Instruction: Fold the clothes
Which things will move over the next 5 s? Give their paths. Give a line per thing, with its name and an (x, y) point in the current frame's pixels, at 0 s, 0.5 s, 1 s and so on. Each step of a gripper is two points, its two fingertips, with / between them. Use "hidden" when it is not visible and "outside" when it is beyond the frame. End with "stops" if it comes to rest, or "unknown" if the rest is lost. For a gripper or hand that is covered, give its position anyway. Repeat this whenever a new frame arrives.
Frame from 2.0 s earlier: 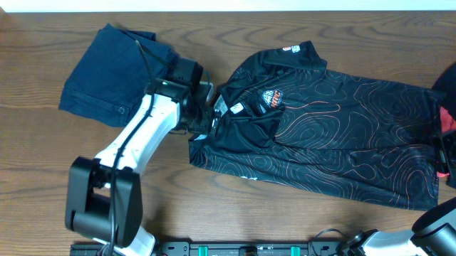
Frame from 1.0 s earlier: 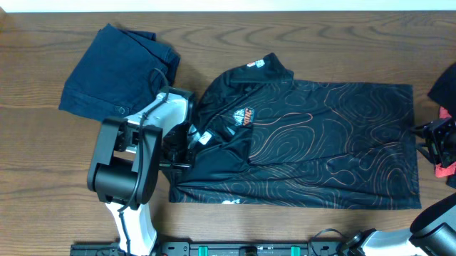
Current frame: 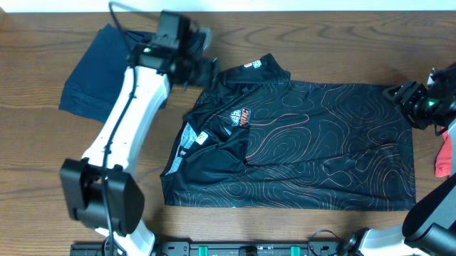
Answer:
robot's left gripper: (201, 64)/(223, 67) (244, 47)/(265, 54) (257, 61)/(268, 66) (251, 59)/(267, 67) (254, 60)/(265, 66) (258, 64)/(259, 64) (255, 48)/(256, 48) (249, 58)/(250, 59) (247, 60)/(249, 61) stops
robot's right gripper: (384, 91)/(395, 105) (378, 103)/(389, 119) (377, 115)/(390, 131) (376, 118)/(389, 133) (374, 122)/(386, 137) (374, 122)/(387, 137) (394, 88)/(409, 100) (385, 82)/(398, 94) (375, 83)/(381, 88) (395, 98)/(395, 98) (398, 85)/(411, 97)

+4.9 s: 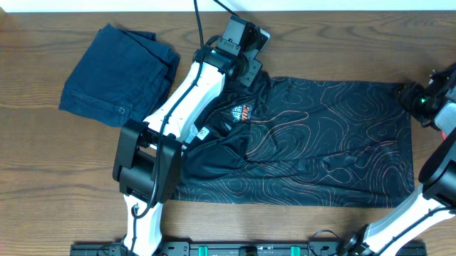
robot's left gripper: (246, 60)/(250, 63) (239, 61)/(254, 70) (237, 66)/(252, 74) (238, 61)/(255, 70) (242, 71)/(259, 79) (251, 80)/(252, 81) (250, 73)/(251, 74) (254, 76)/(270, 86) (250, 81)/(251, 82) (243, 79)/(244, 79) (234, 96)/(234, 96)
robot's right gripper: (397, 87)/(410, 100) (401, 83)/(416, 95) (396, 93)/(397, 93) (419, 87)/(419, 87) (412, 89)/(412, 89) (411, 89)/(411, 89) (411, 89)/(411, 89) (411, 90)/(411, 90) stops

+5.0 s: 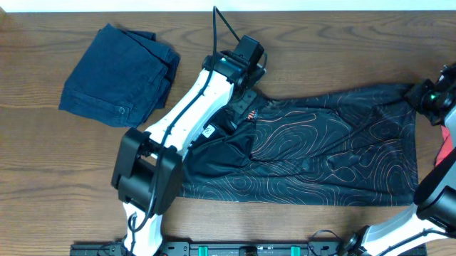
black patterned jersey: (300, 147) (294, 159) (293, 160) (290, 163) (287, 165) (287, 165) (287, 165) (288, 165) (288, 166) (296, 166) (297, 165)
robot's left gripper: (234, 96)/(234, 96) (232, 114)/(233, 114) (216, 114)/(216, 114) (204, 123)/(206, 125) (203, 123)/(213, 130) (203, 120)/(217, 130) (205, 118)/(219, 128) (205, 116)/(220, 127) (205, 116)/(220, 127) (206, 115)/(221, 125) (211, 115)/(225, 125)
robot's right gripper: (411, 94)/(411, 94) (437, 118)/(437, 118) (431, 126)/(431, 126) (422, 143)/(424, 146) (413, 140)/(417, 149) (384, 135)/(393, 146) (380, 142)/(389, 153) (377, 136)/(385, 149) (383, 154)/(383, 154) (414, 162)/(415, 163) (417, 166)/(417, 166)

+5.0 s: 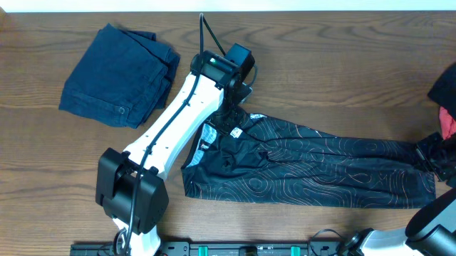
robot's left gripper: (211, 115)/(225, 125) (211, 115)/(226, 125) (219, 117)/(239, 130) (213, 140)/(233, 151) (213, 156)/(213, 156) (199, 156)/(204, 158) (216, 147)/(226, 150) (212, 161)/(212, 161) (192, 162)/(207, 165) (215, 147)/(232, 150) (221, 152)/(229, 156)
robot's right gripper: (417, 166)/(417, 166) (435, 181)/(440, 190) (414, 151)/(420, 162) (397, 139)/(404, 150) (393, 149)/(401, 160) (385, 161)/(392, 172) stops

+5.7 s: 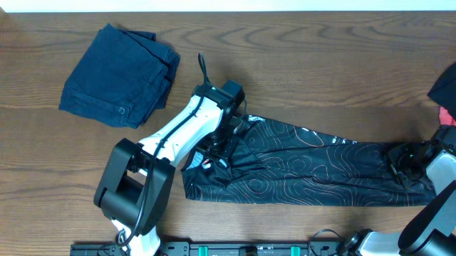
black patterned jersey: (297, 166) (297, 166) (297, 166) (296, 164) (296, 162) (291, 156) (285, 153) (279, 152) (273, 151) stops
robot's left gripper: (216, 158)/(217, 158) (200, 171)/(201, 172) (191, 157)/(205, 164) (206, 109)/(227, 115) (199, 112)/(211, 114) (192, 110)/(193, 110) (177, 112)/(177, 112) (173, 112)/(173, 112) stops
robot's right gripper: (385, 159)/(391, 170) (385, 159)/(391, 170) (385, 158)/(391, 170) (384, 156)/(390, 168) (380, 151)/(387, 163) (378, 150)/(385, 161) (373, 138)/(380, 148) (387, 115)/(396, 124) (380, 120)/(390, 130) (398, 127)/(407, 139) (390, 136)/(394, 141)

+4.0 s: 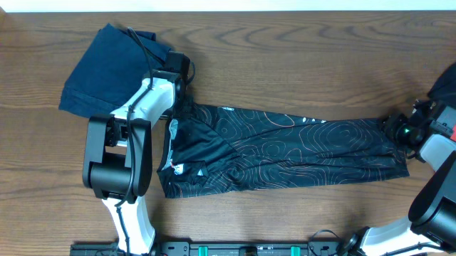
robot's left gripper: (172, 112)/(173, 112) (172, 112)/(173, 112) (172, 112)/(173, 112) (172, 113)/(173, 113) (168, 114)/(168, 114) (158, 114)/(179, 115) (159, 108)/(185, 108) (167, 114)/(193, 114) stops
robot's right gripper: (380, 120)/(390, 130) (398, 127)/(407, 139) (390, 136)/(394, 141) (397, 124)/(397, 124) (401, 121)/(401, 121) (398, 117)/(403, 124) (419, 108)/(432, 122) (404, 126)/(421, 138) (385, 130)/(399, 137) (390, 140)/(390, 140) (403, 135)/(403, 135)

